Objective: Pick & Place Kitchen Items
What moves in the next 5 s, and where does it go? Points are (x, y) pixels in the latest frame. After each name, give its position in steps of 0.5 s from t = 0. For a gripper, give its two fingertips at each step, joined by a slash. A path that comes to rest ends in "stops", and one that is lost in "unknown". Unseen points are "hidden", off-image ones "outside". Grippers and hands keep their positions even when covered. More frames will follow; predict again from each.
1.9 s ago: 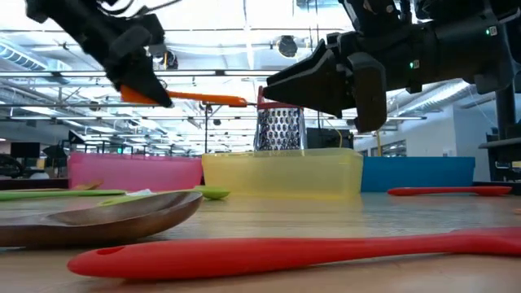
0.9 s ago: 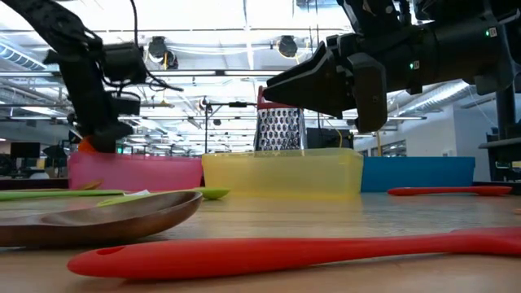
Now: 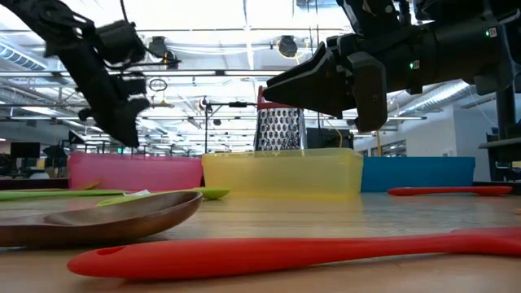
green silicone spatula: (57, 195) (57, 195) (57, 195) (57, 195) (57, 195) (60, 195) (101, 182) (127, 185) (128, 193) stops
robot's left gripper: (133, 146)/(138, 147) (113, 143)/(114, 141) (38, 159)/(38, 158) (6, 185)/outside outside outside (48, 181)/(46, 181) (71, 177)/(69, 177) (98, 165)/(93, 164) (118, 189)/(108, 194) (140, 199)/(139, 201)
robot's right gripper: (265, 96)/(268, 88) (265, 96)/(268, 88) (265, 96)/(268, 88) (265, 96)/(268, 89) (265, 96)/(268, 89) (256, 95)/(258, 91) (252, 92)/(253, 91) (252, 89)/(252, 89) (225, 92)/(227, 94) (214, 103)/(217, 104) (214, 103)/(217, 104)

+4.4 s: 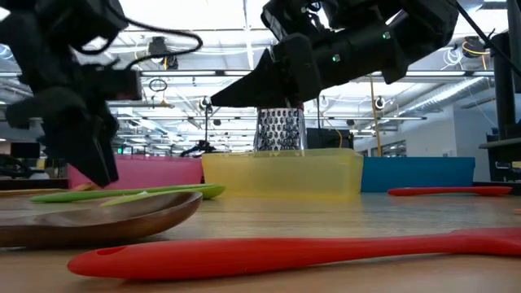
green silicone spatula: (128, 193) (127, 193) (145, 181) (135, 149) (128, 125) hidden hidden hidden hidden hidden hidden
robot's left gripper: (115, 180)/(105, 184) (133, 201)/(130, 205) (156, 186)/(156, 186) (140, 139)/(141, 139) (137, 131)/(139, 131) (130, 167)/(131, 168) (145, 170)/(148, 172) (167, 144)/(171, 144) (201, 86)/(204, 83) stops
robot's right gripper: (214, 102)/(217, 103) (214, 103)/(217, 104) (214, 103)/(217, 104) (214, 103)/(217, 104) (214, 103)/(217, 104) (214, 103)/(217, 104) (213, 102)/(218, 106) (225, 106)/(231, 108) (269, 75)/(276, 91) (430, 0)/(424, 73) outside

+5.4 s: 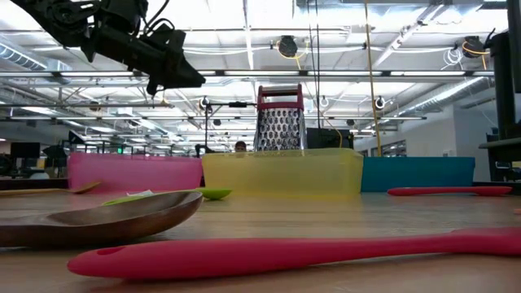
coral silicone spatula: (519, 212) (519, 212) (517, 211) (503, 205) (464, 198) (400, 192) (324, 169) (262, 146) (247, 135) (242, 127) (240, 121)
robot's left gripper: (202, 84)/(205, 81) (200, 91)/(203, 87) (200, 91)/(203, 87) (200, 91)/(203, 87) (211, 74)/(210, 70) (211, 58)/(208, 54) (212, 70)/(207, 64) (215, 99)/(210, 93) (214, 109)/(210, 104) (214, 112)/(210, 110) (214, 110)/(213, 110)
robot's right gripper: outside outside outside outside outside (436, 204)/(436, 204) (331, 176)/(331, 176) (292, 165)/(293, 165) (275, 152)/(275, 151) (264, 141)/(264, 141) (263, 142)/(265, 142)

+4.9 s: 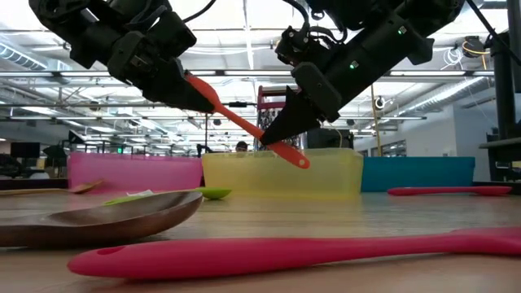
coral silicone spatula: (240, 121) (240, 120) (209, 105) (164, 120) (133, 136) (157, 154) (147, 166) (136, 179) stops
robot's left gripper: (213, 110)/(213, 109) (216, 110)/(216, 109) (190, 94)/(190, 93) (139, 99)/(139, 100) (121, 126)/(122, 127) (140, 147)/(141, 147) (128, 160)/(131, 163) (127, 160)/(132, 163) (134, 156)/(138, 159) (134, 156)/(140, 159) (166, 140)/(174, 139)
robot's right gripper: (263, 142)/(265, 142) (264, 138)/(270, 134) (268, 84)/(276, 82) (269, 81)/(277, 80) (269, 81)/(277, 80) (269, 81)/(277, 80) (273, 89)/(281, 86) (288, 98)/(295, 98) (361, 139)/(364, 148) (511, 183)/(510, 185) outside

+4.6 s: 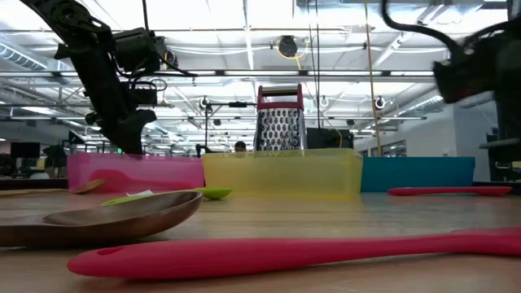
pink silicone spatula: hidden hidden hidden hidden hidden hidden hidden (499, 200) (501, 201) (483, 176) (410, 108)
robot's left gripper: (134, 156)/(140, 158) (179, 131)/(186, 129) (195, 115)/(201, 112) (193, 118)/(199, 115) (206, 109)/(209, 102) (215, 88)/(216, 80) (215, 87)/(215, 79) (211, 92)/(211, 85) (211, 92)/(211, 85) (212, 92)/(211, 84) (216, 81)/(214, 74)
robot's right gripper: outside outside outside outside outside (497, 198)/(498, 198) (467, 197)/(466, 197) (485, 205)/(482, 205) (501, 223)/(494, 221) (444, 193)/(443, 193) (315, 62)/(316, 64)

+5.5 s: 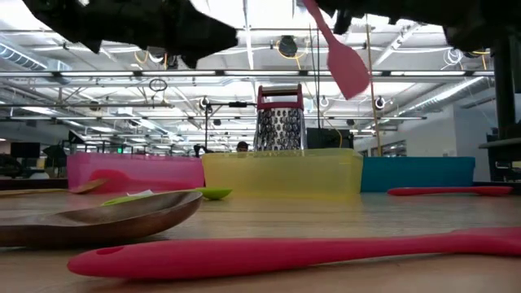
pink silicone spatula: (330, 39) (316, 45) (317, 46) (315, 57) (313, 67) (304, 73) (250, 68) (204, 87) (178, 108) (156, 127) (134, 146)
robot's left gripper: (237, 43)/(235, 35) (278, 44)/(278, 34) (316, 36)/(317, 25) (315, 25)/(315, 22) (315, 45)/(316, 44) (308, 61)/(308, 60) (258, 61)/(258, 61) (211, 79)/(211, 78) (181, 108)/(182, 108) (141, 130)/(142, 130) (135, 151)/(137, 151)
robot's right gripper: outside outside outside outside/(278, 3) (276, 4)/(278, 11) (282, 29)/(291, 35) (288, 32)/(298, 38) (310, 48)/(317, 55) (310, 53)/(317, 59) stops

